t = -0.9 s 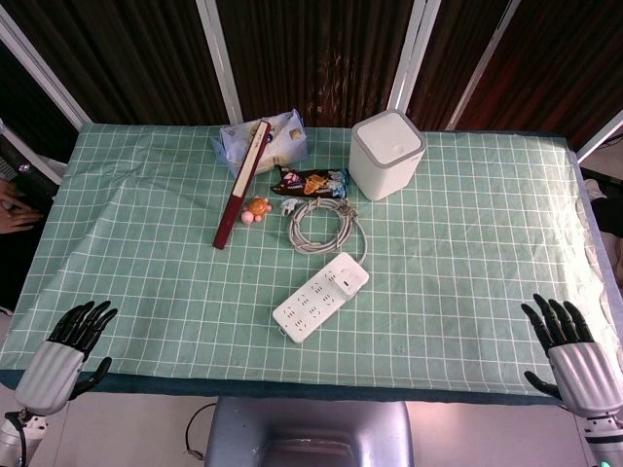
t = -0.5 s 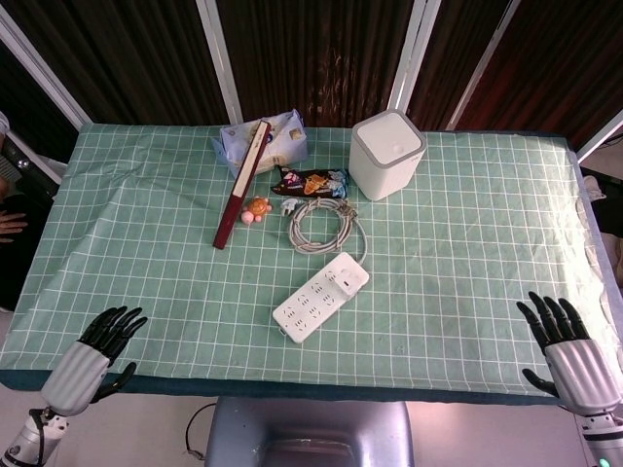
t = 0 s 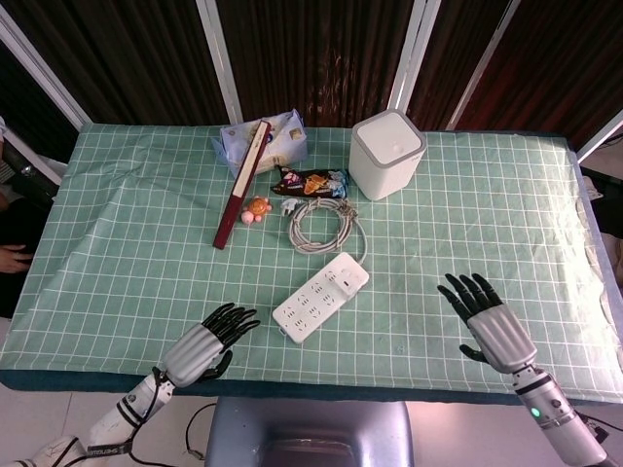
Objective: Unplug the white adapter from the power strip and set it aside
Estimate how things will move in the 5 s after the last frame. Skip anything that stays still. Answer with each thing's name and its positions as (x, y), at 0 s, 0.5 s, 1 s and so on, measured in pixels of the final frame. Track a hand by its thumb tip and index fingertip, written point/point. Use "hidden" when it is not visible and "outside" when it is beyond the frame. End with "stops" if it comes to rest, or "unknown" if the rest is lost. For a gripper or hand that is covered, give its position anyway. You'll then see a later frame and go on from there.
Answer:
left robot hand: (230, 352)/(258, 323) (274, 339)/(300, 312) (282, 343)/(307, 317) (285, 347)/(310, 322) (284, 349)/(309, 324) stops
right robot hand: (461, 347)/(439, 287) (409, 329)/(379, 274) (384, 323)/(353, 270) (363, 317)/(333, 269) (354, 311)/(326, 270) (354, 305)/(327, 270) (353, 303)/(328, 272) (351, 301)/(328, 275) (350, 299)/(330, 275) stops

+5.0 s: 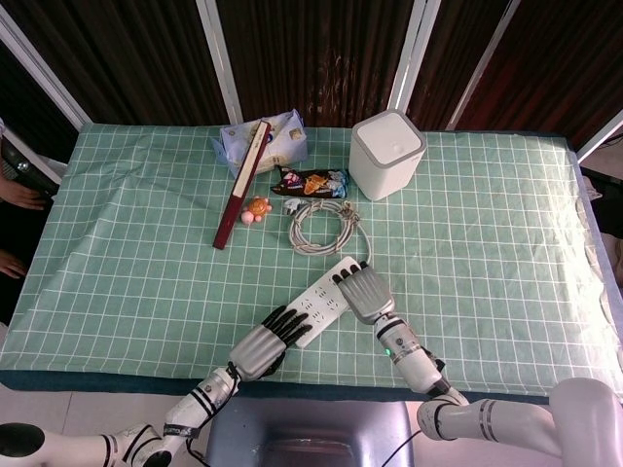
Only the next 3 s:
left robot hand: (285, 353)/(311, 327) (285, 353)/(311, 327) (285, 353)/(311, 327) (282, 347)/(309, 320) (275, 343)/(303, 316) (260, 341)/(286, 309) (145, 348)/(161, 306)
right robot hand: (352, 299)/(334, 276) (353, 299)/(335, 277) (356, 302)/(338, 277) (399, 299)/(382, 277) (433, 307)/(422, 294) (431, 311)/(409, 283) (516, 352)/(507, 285)

